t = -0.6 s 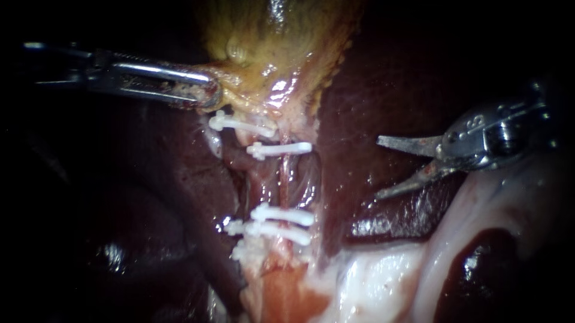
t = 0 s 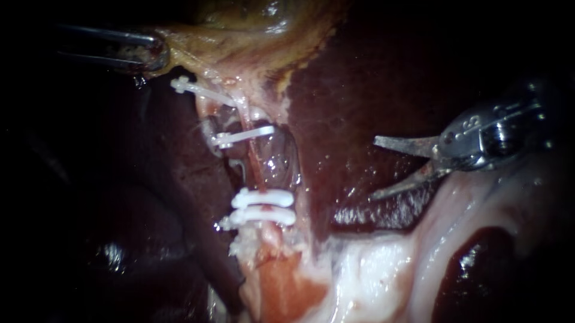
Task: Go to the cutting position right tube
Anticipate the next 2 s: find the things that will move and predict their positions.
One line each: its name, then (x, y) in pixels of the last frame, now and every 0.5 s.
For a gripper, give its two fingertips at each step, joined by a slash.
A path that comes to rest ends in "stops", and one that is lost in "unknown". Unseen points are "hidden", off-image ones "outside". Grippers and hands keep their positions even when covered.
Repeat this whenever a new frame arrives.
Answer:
right gripper: (374, 141)/(371, 196) (319, 138)/(311, 190) (265, 142)/(255, 186) (225, 146)/(217, 187) (203, 149)/(196, 188)

